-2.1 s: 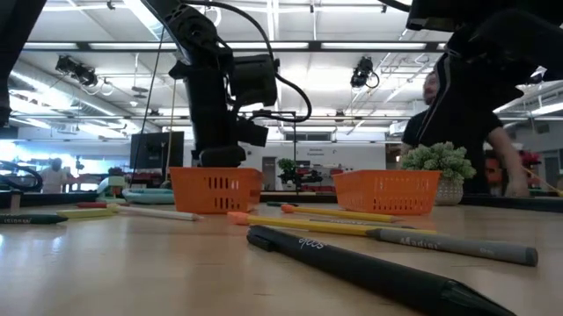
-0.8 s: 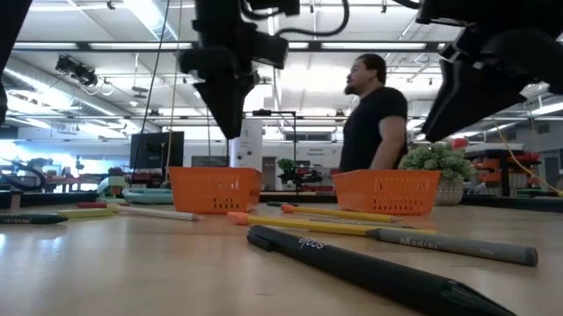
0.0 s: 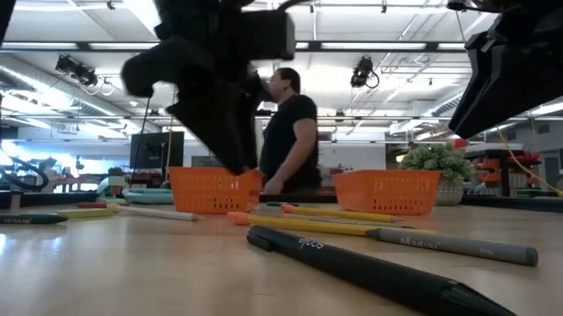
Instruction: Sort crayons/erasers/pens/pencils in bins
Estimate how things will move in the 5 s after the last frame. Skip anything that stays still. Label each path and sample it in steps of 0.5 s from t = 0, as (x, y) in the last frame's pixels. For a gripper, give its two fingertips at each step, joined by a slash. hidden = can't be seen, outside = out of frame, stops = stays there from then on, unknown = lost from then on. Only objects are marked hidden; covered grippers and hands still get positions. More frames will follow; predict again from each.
yellow pencil with orange eraser cap: (334, 226) (334, 226) (334, 226) (325, 223) (315, 220) (219, 198) (162, 185) hidden hidden hidden hidden
gray crayon: (361, 225) (361, 225) (361, 225) (366, 220) (372, 216) stops
robot's left gripper: (253, 170)/(238, 176) (250, 209)/(232, 220) (253, 215)/(241, 224) (247, 220)/(245, 221) (222, 207)/(218, 209) (144, 165)/(138, 166) (59, 82)/(50, 82) outside outside outside outside

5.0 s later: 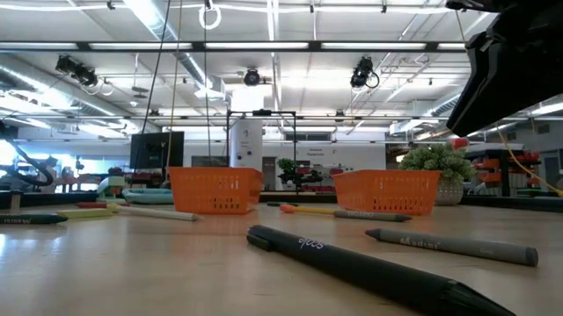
robot's left gripper: outside outside outside outside outside (107, 115)/(96, 115) (104, 164)/(83, 169) (130, 174)/(116, 177) (122, 188)/(107, 190) (120, 201)/(105, 204) (124, 209)/(112, 212)
robot's right gripper: (456, 134)/(451, 129) (457, 134)/(451, 129) (457, 134)/(452, 129) (457, 134)/(452, 129) (452, 131)/(448, 126) (436, 119)/(434, 115) (430, 114)/(429, 110) (430, 115)/(429, 111) (427, 112)/(428, 109) stops

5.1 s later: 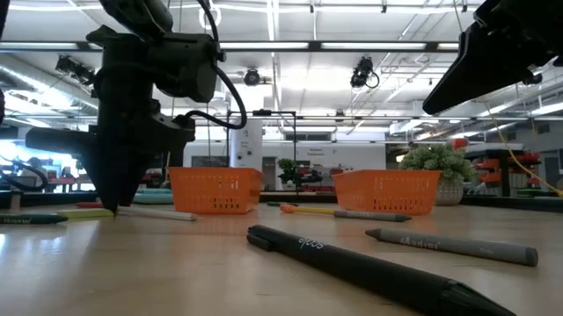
white pencil: (156, 212) (167, 212) (142, 191) (104, 125) hidden hidden hidden hidden hidden hidden hidden
dark green crayon: (28, 219) (28, 219) (28, 219) (28, 219) (28, 219) (42, 217) (53, 215) stops
robot's left gripper: (123, 209)/(112, 212) (112, 209)/(109, 210) (100, 183)/(96, 184) (50, 107)/(45, 107) outside outside outside (54, 106)/(46, 105) (67, 177)/(32, 180) (52, 204)/outside (21, 208)/outside

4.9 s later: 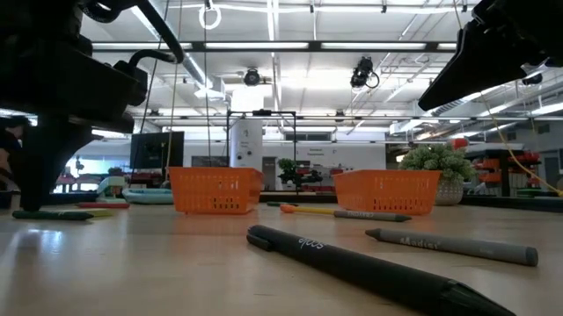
robot's left gripper: (24, 209)/outside outside (9, 206)/outside outside outside outside outside (48, 190)/(45, 190) (53, 153)/(53, 153) outside outside

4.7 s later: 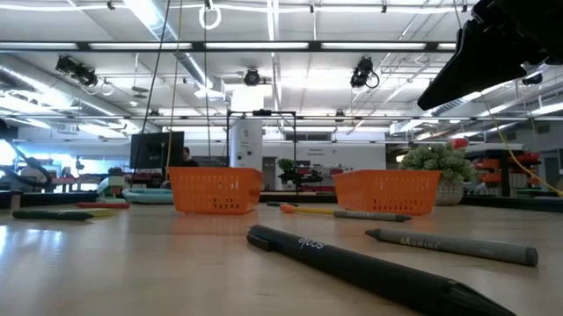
robot's left gripper: outside outside outside outside outside (139, 64)/(136, 64) (94, 142)/(86, 141) (62, 181)/(37, 182) (43, 212)/(16, 218) (43, 219)/(23, 224) (41, 222)/(37, 223)
robot's right gripper: (421, 107)/(422, 104) (421, 107)/(422, 104) (421, 107)/(422, 104) (421, 107)/(422, 104) (421, 108)/(422, 105) (418, 103)/(419, 100) (409, 102)/(412, 99) (402, 105)/(406, 103) (404, 105)/(409, 103) (408, 104)/(413, 102) (409, 104)/(413, 102)

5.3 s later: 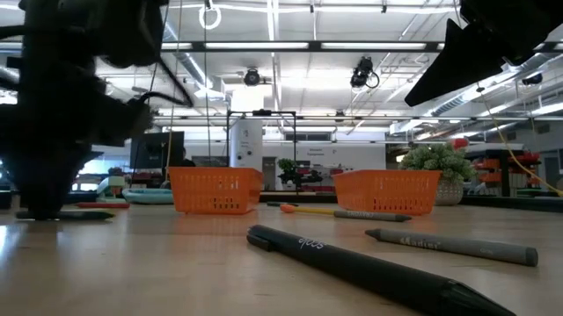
dark green crayon: (65, 215) (153, 159) (231, 120) (301, 94) (353, 110) (371, 144) (367, 148) hidden hidden hidden hidden
robot's left gripper: (62, 215)/(55, 217) (145, 160)/(140, 159) (222, 126)/(220, 125) (293, 100)/(293, 99) (347, 121)/(347, 123) (364, 151)/(362, 155) (358, 149)/(357, 153) (355, 168)/(354, 172) (355, 169)/(354, 173) (344, 152)/(343, 155) (324, 97)/(324, 97)
robot's right gripper: (409, 104)/(413, 102) (420, 131)/(425, 128) (429, 145)/(433, 141) (431, 125)/(434, 123) (488, 45)/(484, 50) (483, 32)/(479, 37) (480, 30)/(477, 35) (477, 32)/(474, 36) (463, 39)/(462, 42) (464, 38)/(463, 42) (451, 30)/(450, 32)

